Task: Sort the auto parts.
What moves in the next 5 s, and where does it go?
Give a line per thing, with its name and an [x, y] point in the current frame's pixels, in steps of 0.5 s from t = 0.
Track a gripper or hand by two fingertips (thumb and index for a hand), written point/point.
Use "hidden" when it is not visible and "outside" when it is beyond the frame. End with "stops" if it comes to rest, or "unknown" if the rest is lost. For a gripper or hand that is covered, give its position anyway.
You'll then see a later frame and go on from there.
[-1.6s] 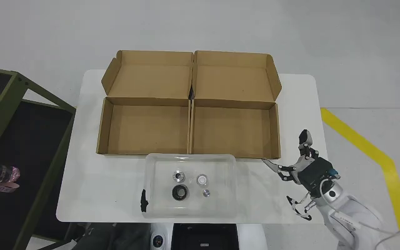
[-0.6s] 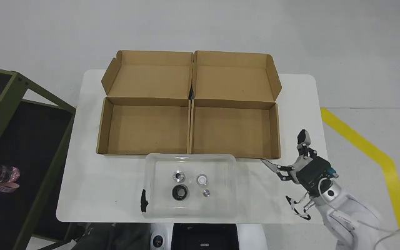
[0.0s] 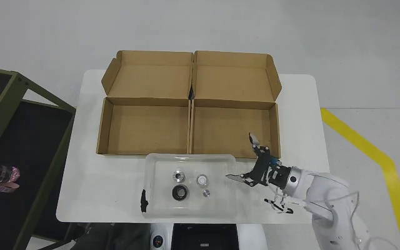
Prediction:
small white bottle: [202, 180] [202, 180] [202, 180] [202, 180] [202, 180] [202, 176] [204, 168] [205, 160] [207, 148] [206, 133] [205, 122]
robot's right gripper: [226, 178]/[246, 135] [207, 197]/[216, 150] [194, 209]/[199, 162] [195, 204]/[201, 160] [195, 188]/[198, 168] [193, 183]/[195, 170] [190, 183]/[191, 167] [198, 167]/[201, 151] [201, 155]/[205, 140] [199, 136]/[203, 123] [197, 122]/[202, 111]

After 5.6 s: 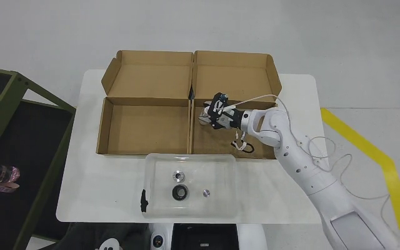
small metal plug: [206, 193] [206, 193] [206, 193] hidden hidden hidden hidden [206, 193] [206, 193] [205, 192] [199, 186]
robot's right gripper: [199, 116]/[203, 107] [196, 120]/[204, 102] [197, 133]/[208, 95] [197, 169]/[206, 121] [201, 197]/[206, 149] [202, 209]/[203, 163] [205, 207]/[206, 165] [207, 207]/[207, 170] [206, 201]/[205, 178] [204, 193]/[203, 190] [198, 189]/[198, 185]

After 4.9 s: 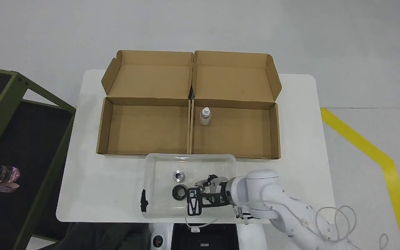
small metal plug: [201, 189] [193, 173] [196, 156] [205, 140] hidden hidden hidden hidden hidden hidden hidden
robot's right gripper: [199, 191]/[199, 187] [192, 175]/[192, 171] [197, 153]/[197, 149] [206, 142]/[207, 138] [208, 131]/[209, 127] [212, 127]/[213, 124] [217, 127]/[217, 124] [215, 131]/[220, 118] [213, 130]/[220, 111] [202, 149]/[208, 124] [185, 172]/[187, 144]

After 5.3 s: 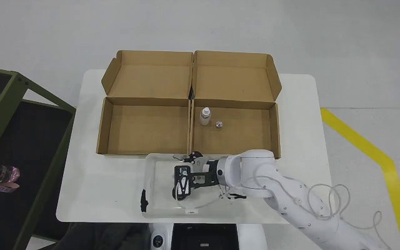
silver metal bushing: hidden hidden hidden hidden hidden hidden hidden [165, 170] [162, 159] [164, 134] hidden
robot's right gripper: [177, 183]/[177, 154] [174, 185]/[173, 163] [176, 184]/[175, 162] [178, 184]/[177, 163] [178, 184]/[176, 163] [176, 184]/[175, 166] [170, 181]/[169, 170] [162, 180]/[161, 168] [160, 166]/[160, 153] [159, 145]/[161, 133] [162, 130]/[164, 119]

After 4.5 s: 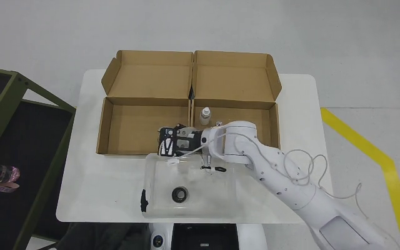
silver metal bushing: [164, 134] hidden hidden hidden hidden hidden [173, 122] stops
human hand: outside [74, 239]/[48, 246] [82, 232]/[59, 237] [83, 229]/[61, 234] [80, 231]/[59, 236] outside outside outside outside outside outside
robot's right gripper: [159, 145]/[161, 133] [162, 130]/[164, 119] [166, 126]/[168, 116] [170, 124]/[172, 115] [168, 127]/[170, 114] [156, 132]/[158, 113] [155, 163]/[155, 140] [165, 191]/[164, 166] [170, 204]/[169, 176] [177, 209]/[176, 178] [178, 208]/[175, 178]

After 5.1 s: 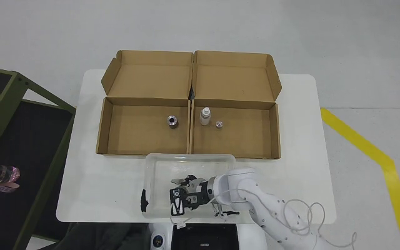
black ring bearing: [179, 194] [176, 192] [170, 179] [168, 167] [167, 155] [166, 142] [165, 133] [166, 134] [167, 136] stops
robot's right gripper: [177, 208]/[175, 178] [174, 201]/[172, 183] [165, 192]/[165, 171] [164, 176]/[166, 155] [162, 166]/[165, 144] [162, 147]/[166, 128] [159, 140]/[162, 122] [162, 141]/[164, 125] [163, 143]/[166, 127] [164, 147]/[168, 122] [154, 145]/[158, 114]

